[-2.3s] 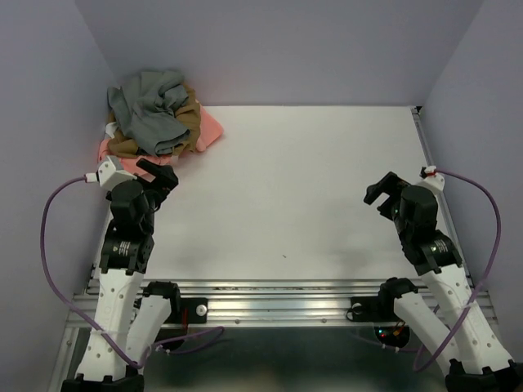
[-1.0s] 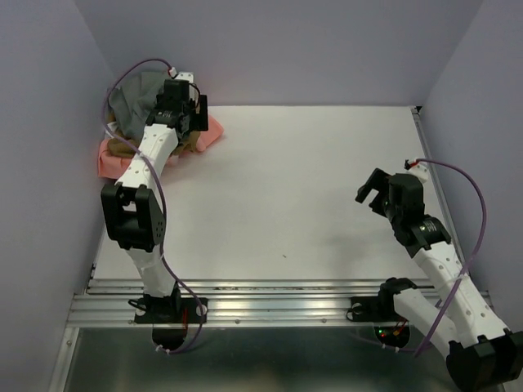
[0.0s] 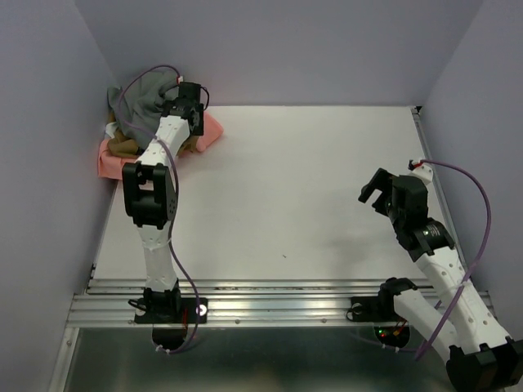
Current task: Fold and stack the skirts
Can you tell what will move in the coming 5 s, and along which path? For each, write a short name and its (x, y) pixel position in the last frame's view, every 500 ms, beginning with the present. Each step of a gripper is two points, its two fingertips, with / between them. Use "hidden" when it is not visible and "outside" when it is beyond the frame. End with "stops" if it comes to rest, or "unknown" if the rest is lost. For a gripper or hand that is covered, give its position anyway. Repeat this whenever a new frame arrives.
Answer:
grey pleated skirt: (148, 109) (160, 104) (172, 100) (243, 119) (314, 170) (301, 176) (293, 180) stops
robot's left gripper: (173, 132)/(191, 133) (173, 123)/(173, 123) (152, 62)/(152, 62) (245, 39)/(245, 39) (285, 108)/(285, 108) (259, 191)/(263, 189) (233, 216)/(255, 208) (246, 210)/(267, 203) (249, 201)/(270, 193) (248, 200)/(269, 192) (246, 203)/(259, 198)
robot's right gripper: (365, 186)/(391, 199) (365, 186)/(392, 199) (365, 186)/(391, 198) (368, 183)/(393, 197) (375, 183)/(400, 198) (352, 190)/(377, 201) (339, 187)/(362, 196) (326, 151)/(348, 161) (315, 146)/(337, 156) (322, 156)/(333, 160) (326, 165)/(326, 165)

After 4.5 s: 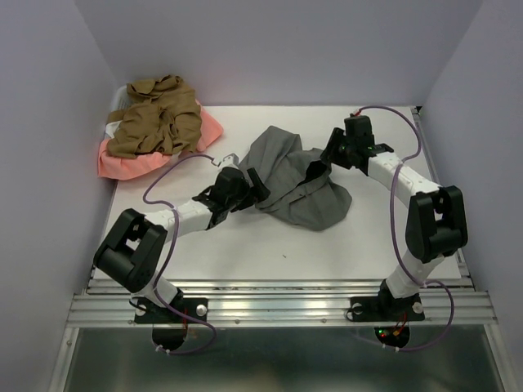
grey pleated skirt: (293, 180) (293, 181) (305, 194) (286, 170) (283, 163) (318, 103) (308, 189) (311, 197) (312, 199) (306, 200) (304, 201)
robot's left gripper: (248, 200)/(269, 192) (246, 203)/(258, 198) (255, 190)/(255, 190) (233, 138)/(233, 138) (247, 100)/(247, 100) (256, 86)/(256, 86) (239, 204)/(260, 197) (255, 190)/(276, 187) (262, 210)/(282, 206) (250, 223)/(271, 219) (236, 169)/(258, 162)
robot's right gripper: (322, 156)/(333, 160) (326, 166)/(326, 166) (349, 162)/(349, 162) (397, 126)/(397, 126) (367, 107)/(367, 107) (387, 94)/(387, 94) (365, 199)/(388, 215) (355, 192)/(377, 206) (347, 208)/(367, 222) (337, 199)/(355, 209) (278, 238)/(290, 225)

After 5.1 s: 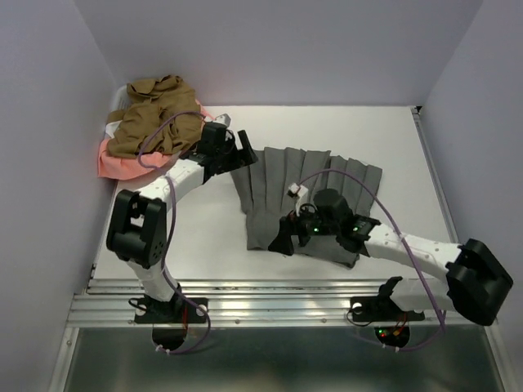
robot's left gripper: (236, 166)/(258, 159) (238, 176)/(259, 171) (239, 167)/(260, 163) (240, 160)/(261, 157) (239, 144)/(261, 141) (283, 191)/(305, 194) (305, 229)/(326, 235) (302, 238)/(322, 243) (301, 222)/(324, 228) (251, 170)/(274, 167) (235, 181)/(257, 176)
robot's right gripper: (268, 247)/(280, 232) (237, 254)/(249, 236) (239, 261)/(251, 244) (242, 268)/(254, 250) (266, 209)/(285, 195) (356, 166)/(376, 176) (351, 175)/(369, 186) (348, 162)/(365, 172) (346, 155)/(365, 162) (308, 184)/(329, 183) (313, 189)/(334, 189)

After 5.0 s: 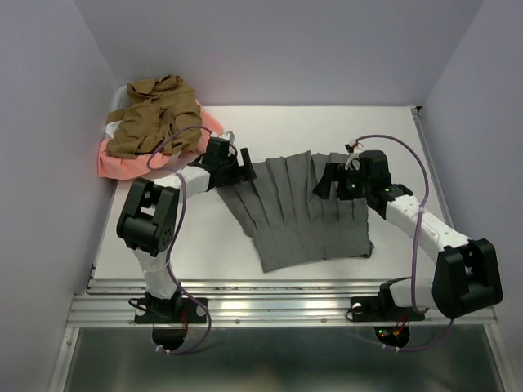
robot's left gripper: (235, 181)/(256, 177) (230, 184)/(251, 179) (227, 161)/(250, 156) (227, 163)/(249, 159) (227, 164)/(250, 159) (228, 167)/(250, 163) (227, 169)/(249, 165) (230, 172)/(252, 168) (228, 182)/(250, 178) (227, 181)/(248, 177) (227, 174)/(249, 170)
robot's right gripper: (313, 190)/(334, 190) (309, 194)/(331, 194) (301, 161)/(326, 162) (306, 163)/(318, 163) (304, 162)/(304, 162) (285, 165)/(296, 164) (268, 142)/(295, 140) (282, 149)/(303, 153) (272, 162)/(291, 164) (266, 160)/(285, 162) (266, 158)/(284, 159)

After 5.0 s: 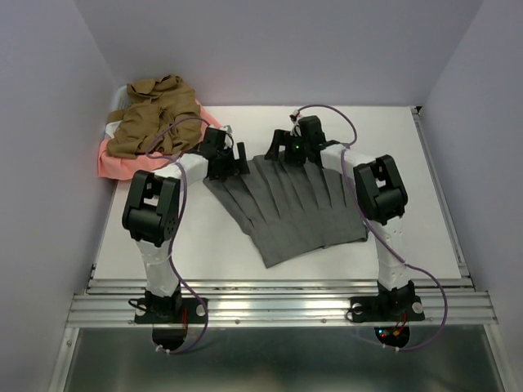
grey pleated skirt: (293, 201) (293, 201) (293, 201) (293, 201) (292, 201) (291, 202) (286, 208) (279, 212) (276, 209) (284, 200) (292, 200)
robot's left gripper: (227, 176)/(249, 172) (207, 168)/(232, 162) (191, 194)/(213, 184) (208, 183)/(209, 182) (209, 183)/(209, 183) (207, 183)/(207, 183) (196, 170)/(196, 170) (188, 149)/(188, 149) (229, 127)/(229, 127) (264, 112)/(264, 112) (287, 111)/(287, 111)
robot's right gripper: (265, 158)/(283, 159) (276, 155)/(300, 150) (251, 252)/(274, 235) (251, 268)/(272, 248) (258, 265)/(271, 254) (264, 261)/(265, 261) (254, 263)/(254, 263) (254, 254)/(254, 254) (277, 240)/(277, 240) (299, 232)/(299, 232) (309, 236)/(309, 236)

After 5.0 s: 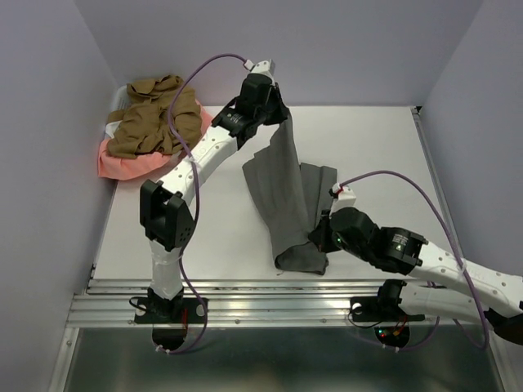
grey pleated skirt: (292, 200) (299, 204) (306, 208) (314, 212) stops
robot's left gripper: (287, 111)/(287, 111) (324, 114)/(324, 114) (344, 156)/(344, 156) (346, 164)/(346, 164) (340, 168)/(355, 172) (341, 132)/(364, 138) (262, 138)/(288, 138) (302, 183)/(321, 196) (341, 244)/(348, 262) (335, 252)/(337, 269) (334, 250)/(337, 266)
robot's right gripper: (309, 236)/(309, 236) (316, 242)/(316, 242) (326, 262)/(326, 262) (330, 266)/(330, 266) (321, 256)/(340, 262) (317, 217)/(347, 222) (324, 184)/(351, 190) (328, 163)/(344, 167) (318, 179)/(331, 182) (318, 180)/(331, 182) (320, 174)/(333, 177)

